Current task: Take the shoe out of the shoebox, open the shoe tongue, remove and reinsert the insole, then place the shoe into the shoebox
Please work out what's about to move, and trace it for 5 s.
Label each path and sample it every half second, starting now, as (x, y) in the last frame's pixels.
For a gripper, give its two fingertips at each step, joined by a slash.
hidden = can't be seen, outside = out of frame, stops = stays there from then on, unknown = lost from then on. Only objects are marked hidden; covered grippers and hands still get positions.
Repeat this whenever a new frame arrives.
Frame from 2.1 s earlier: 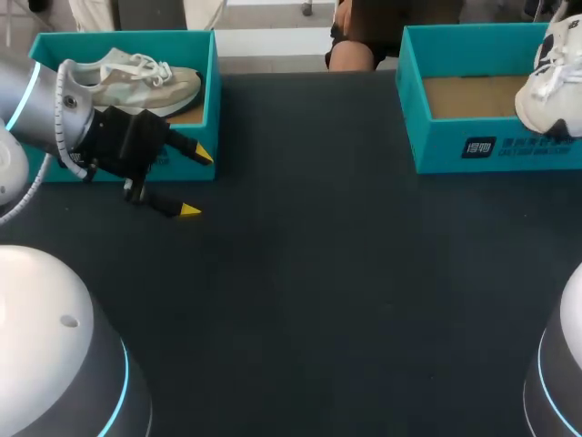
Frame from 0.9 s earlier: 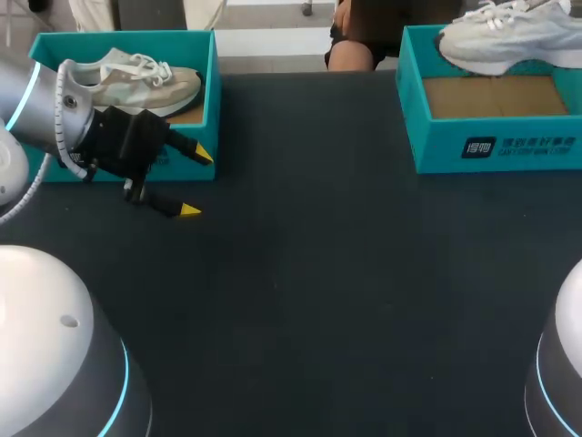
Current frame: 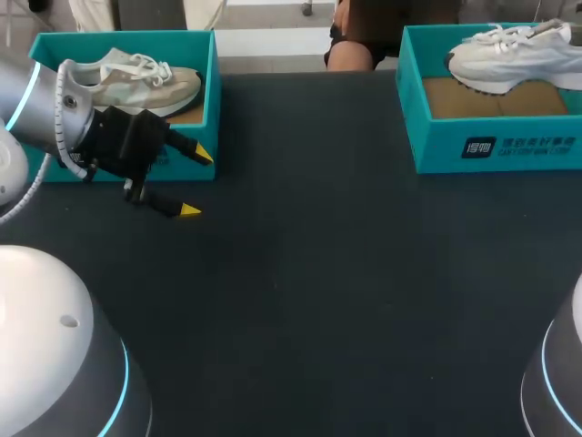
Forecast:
white and beige sneaker: (527, 58) (522, 73) (516, 91) (514, 112) (512, 116) stops
robot's left gripper: (208, 169)/(198, 214) (208, 169)/(198, 214) (208, 169)/(198, 214) (208, 169)/(198, 214) (208, 169)/(198, 214) (208, 169)/(198, 214) (208, 169)/(198, 214) (208, 169)/(198, 214) (200, 143)/(180, 190) (179, 128)/(144, 164) (181, 124)/(137, 148)
robot's right gripper: outside outside outside (580, 116)/outside (575, 126)/outside (569, 120)/outside (559, 97)/outside (539, 85)/(580, 83) (535, 86)/outside stops

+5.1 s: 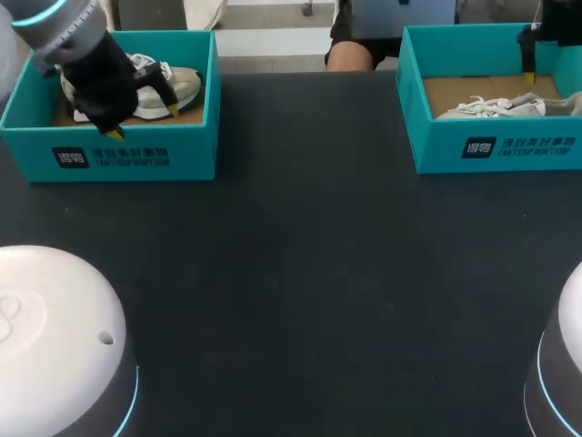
beige sneaker with white laces: (128, 87) (128, 87) (128, 87) (128, 87) (128, 87) (128, 87) (128, 87) (128, 86) (127, 84) (106, 54) (78, 17)
robot's left gripper: (172, 118)/(126, 139) (130, 94)/(86, 100) (99, 83)/(59, 80) (99, 80)/(60, 77) (89, 63)/(46, 58) (78, 63)/(55, 62) (75, 69)/(52, 68) (76, 82)/(52, 82) (70, 92)/(61, 91) (43, 67)/(36, 66) (5, 17)/outside

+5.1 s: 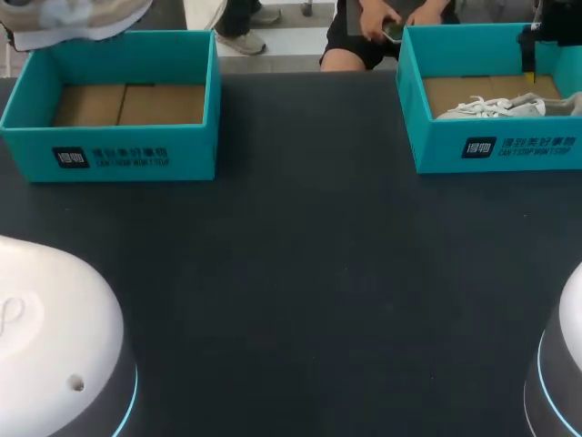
beige sneaker with white laces: (73, 9) (78, 18) (100, 31) (143, 55) (204, 104) (263, 157) (286, 183) (288, 191) (303, 231) (316, 255) (318, 261)
robot's left gripper: (0, 14)/outside (1, 20)/outside (22, 33)/(13, 31) (58, 62)/(49, 61) (120, 113)/(111, 111) (176, 157)/(167, 154) (192, 173)/(183, 170) (192, 182)/(183, 179) (215, 223)/(207, 220) (235, 255)/(227, 252) (243, 268)/(232, 265)

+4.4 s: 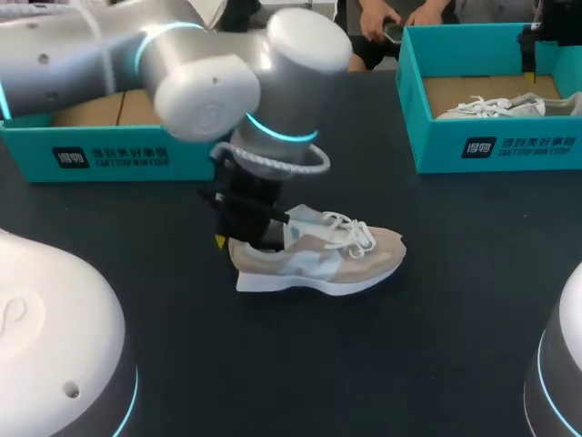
beige sneaker with white laces: (316, 254) (318, 259) (320, 265) (323, 270) stops
robot's left gripper: (231, 250)/(223, 248) (241, 267)/(233, 265) (259, 258)/(218, 250) (233, 241)/(181, 240) (217, 237)/(165, 246) (205, 212)/(159, 239) (173, 216)/(140, 254) (164, 212)/(145, 251) (178, 233)/(167, 273) (220, 251)/(217, 291) (254, 256)/(253, 296)

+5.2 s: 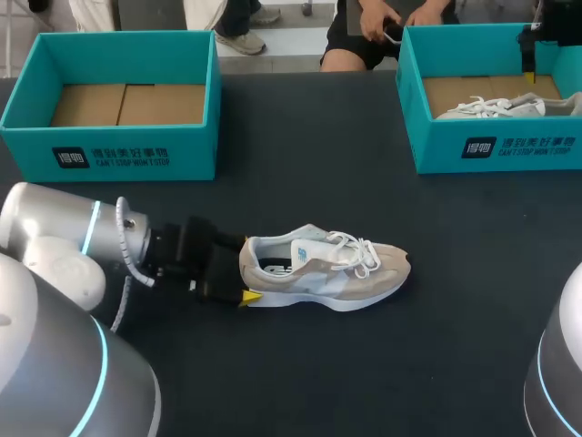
robot's right gripper: (535, 86)/outside (535, 86)/outside (535, 86)/outside (498, 96)/(548, 96) (400, 123)/(451, 124) (392, 133)/(443, 134) (359, 165)/(412, 165) (297, 220)/(350, 221) (279, 248)/(330, 244) (291, 262)/(338, 254) (318, 263)/(355, 254)

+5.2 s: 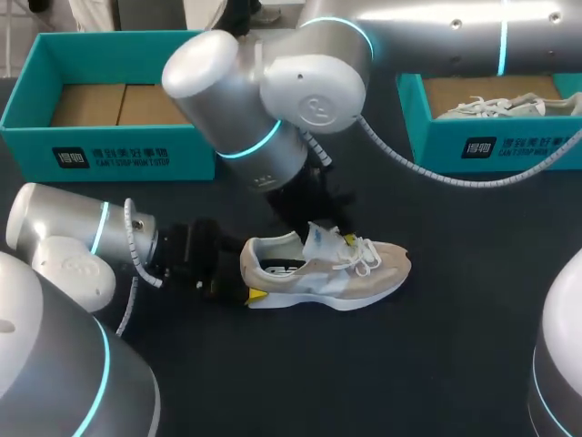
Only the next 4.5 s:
robot's right gripper: (325, 253)/(350, 247) (335, 244)/(336, 244) (379, 245)/(381, 245) (386, 265)/(410, 264) (360, 223)/(408, 222) (294, 177)/(340, 167) (285, 202)/(293, 197) (291, 198)/(291, 198) (301, 232)/(301, 232) (296, 250)/(296, 250)

